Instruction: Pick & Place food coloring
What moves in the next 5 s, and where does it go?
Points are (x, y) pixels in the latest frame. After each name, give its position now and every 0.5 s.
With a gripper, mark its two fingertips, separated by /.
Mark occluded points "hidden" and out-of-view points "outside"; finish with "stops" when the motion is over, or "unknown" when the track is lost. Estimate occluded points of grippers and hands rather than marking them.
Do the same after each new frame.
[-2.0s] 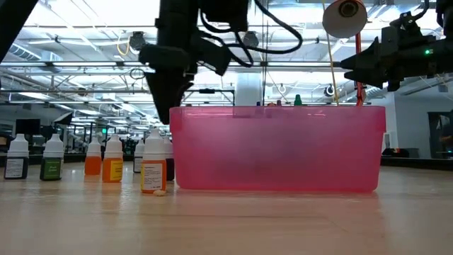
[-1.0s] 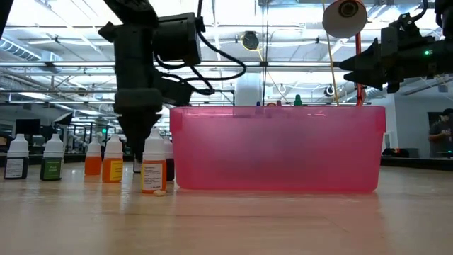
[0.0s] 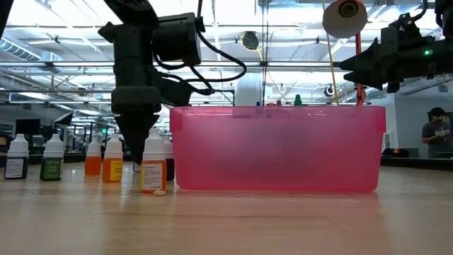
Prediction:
pink plastic bin: (277, 149) (277, 149) (277, 149) (273, 149) (255, 149) (245, 149) (245, 149) (246, 149) (250, 149) stops
dark bottle with white label: (139, 156) (188, 86) hidden hidden hidden hidden hidden hidden hidden hidden hidden
robot's left gripper: (141, 164)/(141, 165) (200, 83)/(200, 82) (222, 122)/(220, 121) (213, 161)/(211, 161) (207, 171)/(205, 172) (225, 110)/(225, 100) (152, 99)/(148, 100) (160, 149)/(150, 150) (162, 169)/(154, 171) (160, 170)/(156, 170) (162, 116)/(159, 115)

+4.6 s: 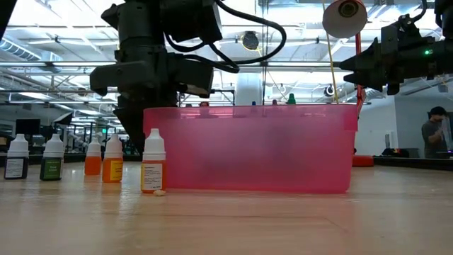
pink plastic bin: (251, 149) (251, 149) (251, 149) (251, 149) (251, 149) (251, 149) (251, 149) (251, 149) (258, 149) (287, 148) (287, 148)
robot's left gripper: (160, 170)/(157, 170) (178, 96)/(177, 95) (246, 103)/(243, 101) (248, 172)/(246, 172) (231, 155)/(225, 153) (200, 90)/(189, 69) (173, 71)/(172, 50) (141, 142)/(145, 143) (153, 150)/(158, 157) (179, 145)/(182, 149) (164, 181)/(167, 189)
robot's right gripper: (342, 66)/(347, 76) (342, 66)/(347, 76) (342, 67)/(347, 76) (342, 66)/(347, 76) (342, 67)/(347, 76) (342, 69)/(347, 78) (342, 69)/(347, 79) (342, 76)/(347, 86) (343, 81)/(348, 91) stops

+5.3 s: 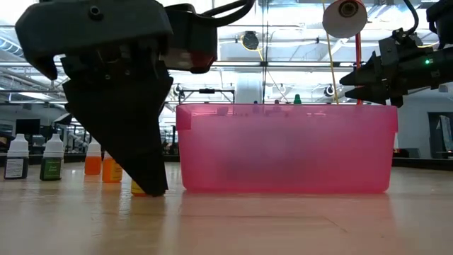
orange bottle with white label: (145, 164) (141, 151) (156, 78) (216, 48) (224, 114) (222, 147) (227, 159) (231, 164) stops
robot's left gripper: (162, 189)/(165, 196) (154, 195)/(154, 198) (169, 104)/(168, 100) (240, 69)/(242, 66) (242, 128)/(245, 126) (236, 161)/(239, 161) (241, 166)/(249, 161) (264, 121)/(275, 107) (154, 99)/(147, 94) (129, 95)/(125, 96) (115, 109)/(106, 114)

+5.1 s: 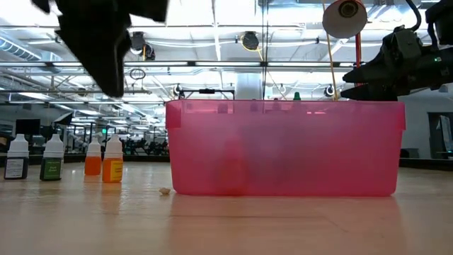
orange bottle with yellow label: (113, 159) (113, 159) (114, 159) (132, 122) (159, 67) (180, 23) hidden hidden hidden hidden (250, 165)
robot's left gripper: (118, 100)/(112, 101) (112, 130)/(108, 126) (122, 169)/(114, 172) (122, 184)/(114, 188) (108, 184)/(106, 184) (213, 37)/(213, 33) (262, 119)/(263, 119) (252, 154)/(253, 155) (244, 181)/(245, 182) (256, 168)/(264, 171) (194, 103)/(190, 98)

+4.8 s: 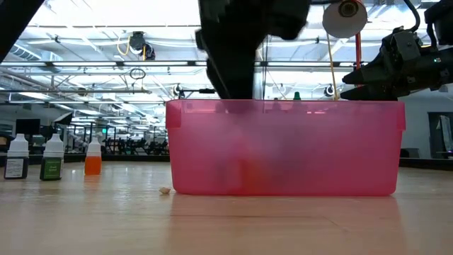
plain orange bottle: (93, 157) (93, 157) (93, 157) (93, 156) (92, 156) (91, 156) (92, 157) (93, 157) (94, 157) (100, 149) (130, 114)
robot's left gripper: (237, 121)/(242, 115) (155, 86)/(144, 84) (115, 99)/(112, 95) (92, 143)/(85, 143) (99, 139)/(92, 143) (95, 141)/(87, 143) (90, 141)/(82, 144) (98, 142)/(93, 145) (96, 162)/(94, 165) (94, 175)/(93, 177) (96, 173)/(95, 174)

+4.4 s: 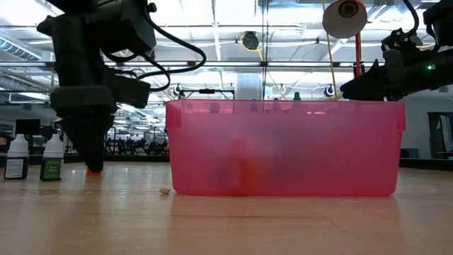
pink plastic bin: (285, 147) (285, 147) (285, 147) (285, 147) (283, 147) (277, 147) (273, 147) stops
orange bottle with white label: (237, 164) (237, 164) (237, 164) (237, 164) (238, 164) (234, 162) (231, 162) (228, 164) stops
orange bottle with yellow label: (250, 165) (250, 165) (250, 165) (250, 165) (249, 165) (245, 163) (242, 164) stops
plain orange bottle: (94, 157) (124, 121) (148, 93) hidden hidden hidden hidden hidden hidden hidden hidden
small beige crumb: (165, 191) (165, 191) (165, 191) (165, 191) (165, 191) (163, 191) (160, 191) (157, 191) stops
robot's left gripper: (99, 173)/(98, 174) (92, 176)/(92, 177) (181, 87)/(183, 84) (217, 116)/(219, 115) (211, 157)/(213, 157) (210, 170)/(213, 171) (208, 163)/(214, 164) (221, 116)/(227, 116) (179, 75)/(180, 70) (102, 70)/(88, 71) (78, 100)/(69, 97)

